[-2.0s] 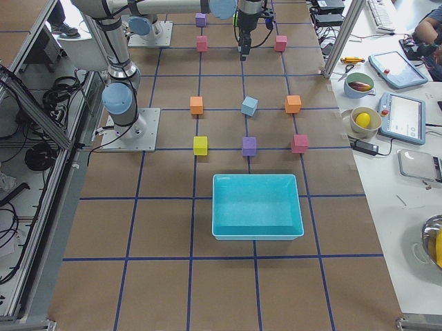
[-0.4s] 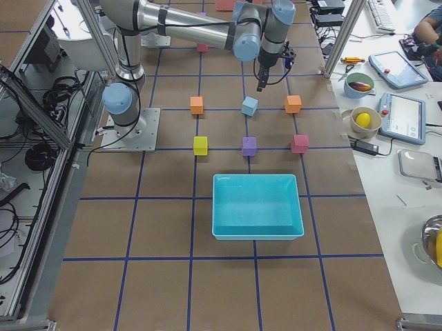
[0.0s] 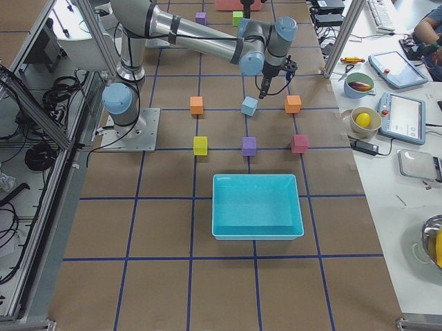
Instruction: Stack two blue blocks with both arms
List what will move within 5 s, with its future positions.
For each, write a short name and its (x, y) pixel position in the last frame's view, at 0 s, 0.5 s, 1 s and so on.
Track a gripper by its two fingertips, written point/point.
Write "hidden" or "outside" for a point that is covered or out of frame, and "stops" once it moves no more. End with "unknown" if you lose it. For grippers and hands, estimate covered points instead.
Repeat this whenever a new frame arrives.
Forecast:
light blue block: (249, 106) (249, 106) (249, 106) (249, 106) (241, 90) (231, 73) (225, 66) (222, 70) stops
light blue block: hidden (244, 43) (245, 43) (245, 43) (248, 38) (252, 32) (252, 27) (250, 22) (248, 22) (246, 24) (244, 28)
left gripper: (261, 99)/(264, 92) (254, 106)/(258, 99) (248, 109)/(252, 102) (248, 109)/(251, 103) (240, 94)/(242, 87) (231, 78)/(232, 71) (225, 70)/(225, 63) (222, 75)/(222, 68) (222, 75)/(223, 68) (224, 73)/(225, 66) (226, 73)/(227, 65)
right gripper: (247, 22)/(247, 16) (244, 41)/(244, 34) (244, 45)/(244, 39) (245, 45)/(245, 40) (248, 39)/(248, 35) (251, 34)/(251, 29) (252, 29)/(252, 24) (249, 24)/(250, 20) (247, 24)/(248, 20) (246, 26)/(246, 21) (243, 30)/(244, 25)

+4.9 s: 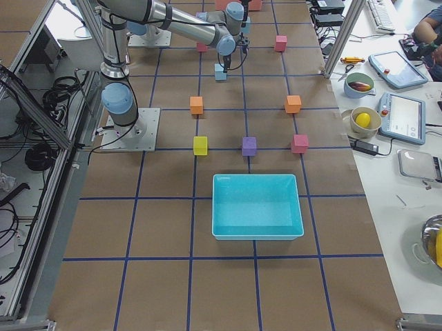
light blue block: (245, 25) (238, 37) (231, 49) (227, 56) (224, 61) (223, 62) stops
left gripper: (225, 72)/(226, 65) (229, 75)/(229, 67) (233, 77)/(233, 70) (229, 73)/(229, 65) (224, 66)/(225, 59) stops
right gripper: (244, 27)/(245, 22) (238, 39)/(238, 34) (231, 52)/(231, 46) (227, 58)/(227, 53) (224, 63)/(224, 57) (223, 63)/(223, 58) (223, 62)/(223, 56) (224, 59)/(224, 53) (224, 57)/(224, 51) outside outside

